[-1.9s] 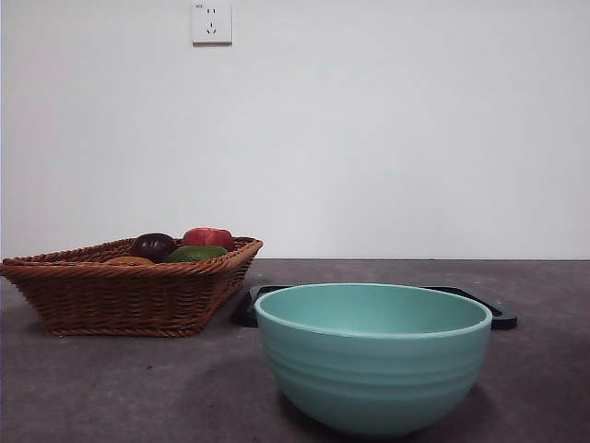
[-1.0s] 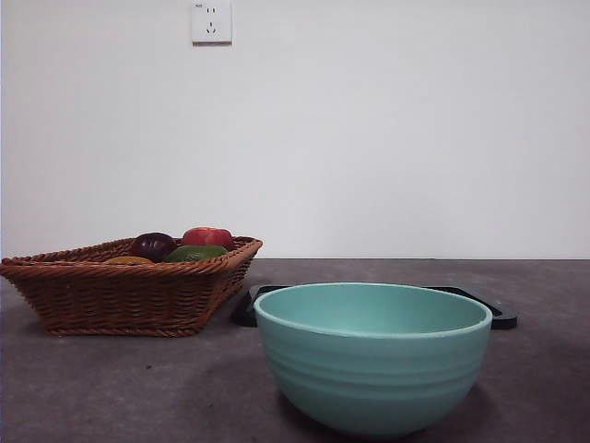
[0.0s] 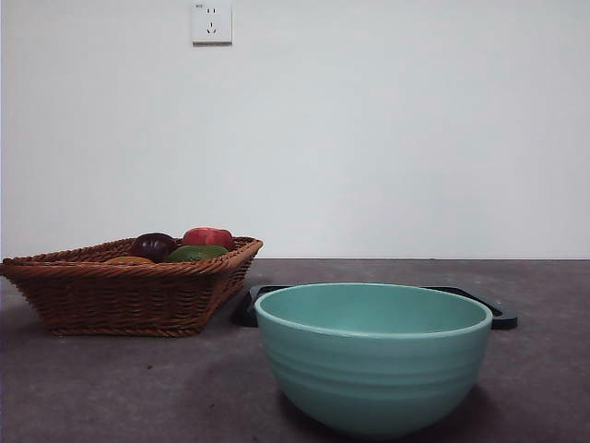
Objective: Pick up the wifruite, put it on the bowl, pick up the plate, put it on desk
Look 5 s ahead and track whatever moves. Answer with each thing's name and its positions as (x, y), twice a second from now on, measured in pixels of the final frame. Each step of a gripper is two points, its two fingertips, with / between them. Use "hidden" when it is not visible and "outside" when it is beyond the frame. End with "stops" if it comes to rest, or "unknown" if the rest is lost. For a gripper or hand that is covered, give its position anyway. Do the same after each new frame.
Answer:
orange fruit: (129, 279) (129, 279) (129, 279) (129, 279) (129, 279) (129, 279) (129, 279) (129, 279) (129, 279) (124, 276) (125, 188)
left gripper: outside outside outside outside outside outside (10, 114)/(107, 58) (71, 202)/(162, 193) (93, 285)/(173, 282) (100, 288)/(153, 287) (107, 193)/(166, 202)

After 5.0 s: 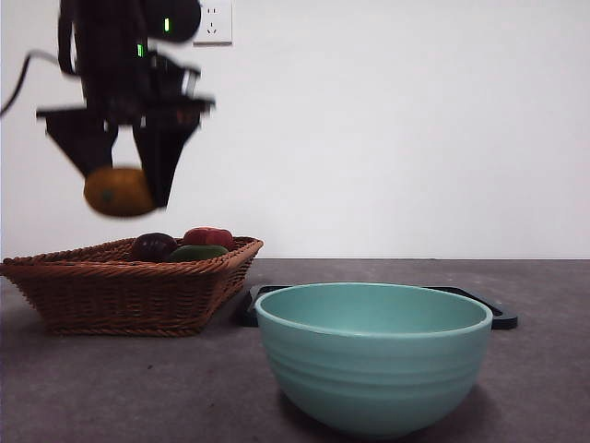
orange fruit: (121, 192) (225, 89) (342, 222) (364, 349) (368, 359) stops
left gripper: (103, 197)/(161, 206) (200, 97)/(278, 107) (310, 230)/(407, 249) (329, 363)/(421, 370) (323, 354)/(431, 362) (333, 250)/(473, 248) outside outside outside outside outside
right gripper: outside outside outside outside outside outside outside outside outside (517, 97)/(584, 142) (433, 267)/(523, 300)

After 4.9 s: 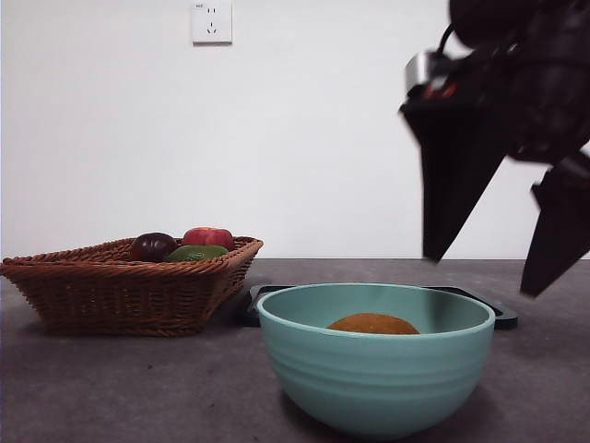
orange fruit: (372, 359) (381, 356) (367, 319) (345, 266) hidden hidden hidden hidden hidden hidden hidden
teal bowl: (376, 359) (388, 358) (373, 320) (345, 266) (353, 278) stops
left gripper: outside outside outside outside outside outside outside (254, 73)/(353, 15) (289, 141)/(379, 107) (318, 233)/(396, 223) (324, 282)/(391, 278)
right gripper: (431, 260)/(528, 296) (442, 313)/(487, 324) (423, 310)/(435, 306) (388, 256)/(397, 256) (388, 260)/(424, 265) (424, 139)/(497, 155) outside outside outside outside outside

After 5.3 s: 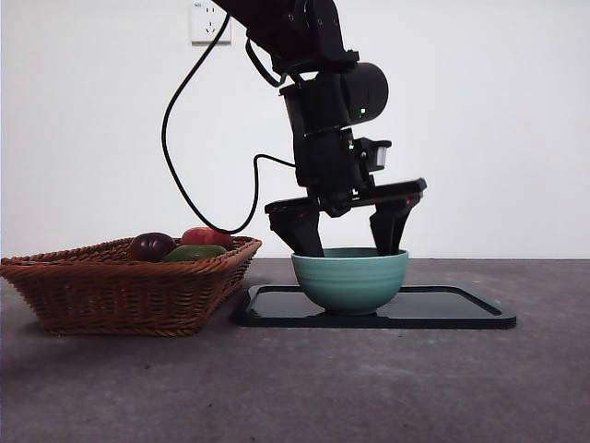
orange fruit: hidden hidden (342, 264) (326, 165) (166, 99) (137, 247) (140, 282) (145, 280) stops
left gripper: (326, 286)/(385, 283) (328, 289)/(376, 286) (324, 266)/(371, 265) (306, 164)/(353, 164) (140, 90)/(196, 97) (114, 247)/(167, 246) (113, 284)/(164, 282) (106, 184)/(184, 165) (101, 70)/(179, 27) outside outside

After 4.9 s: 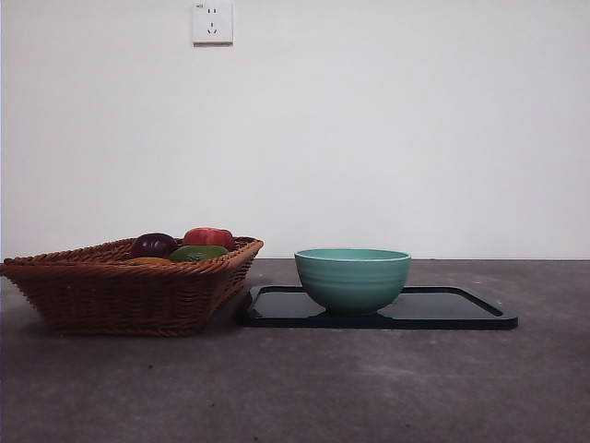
teal bowl: (353, 281) (353, 281) (356, 273) (363, 253) (388, 213) (380, 311) (371, 352) stops
right gripper: outside (403, 171)/(493, 206) (361, 237)/(424, 251) (399, 239)/(419, 242) (438, 204)/(448, 204) (435, 294)/(447, 290) (415, 286)/(459, 292) outside outside outside outside

